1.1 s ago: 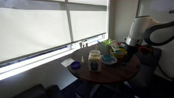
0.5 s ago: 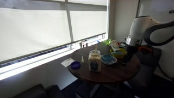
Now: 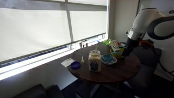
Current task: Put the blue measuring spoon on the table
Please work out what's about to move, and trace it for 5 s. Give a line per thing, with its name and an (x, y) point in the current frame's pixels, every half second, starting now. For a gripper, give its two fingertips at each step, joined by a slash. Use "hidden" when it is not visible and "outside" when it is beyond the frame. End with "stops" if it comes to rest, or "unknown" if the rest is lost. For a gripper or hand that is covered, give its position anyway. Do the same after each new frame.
blue measuring spoon: (117, 52) (117, 52) (117, 52) (117, 52) (117, 52) (117, 52) (117, 52) (117, 50) (117, 46) (119, 51) (121, 56)
patterned paper cup: (115, 46) (115, 46) (115, 46) (115, 46) (115, 46) (115, 46) (115, 46) (116, 45) (116, 45) (119, 46) (121, 47)
gripper: (127, 56)/(122, 59) (127, 43)/(126, 47) (125, 46)/(125, 49) (124, 44)/(124, 47) (123, 44)/(123, 49) (121, 48)/(122, 52) (120, 52)/(121, 54) (121, 53)/(121, 53) (121, 48)/(121, 48) (126, 51)/(127, 51) (126, 57)/(127, 58)

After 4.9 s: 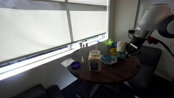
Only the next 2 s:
blue measuring spoon: (121, 56) (120, 60) (119, 64) (116, 67) (116, 68)
gripper: (126, 57)/(127, 58) (126, 59)/(127, 59) (125, 66)/(125, 67) (120, 69)/(120, 69) (120, 67)/(122, 70)

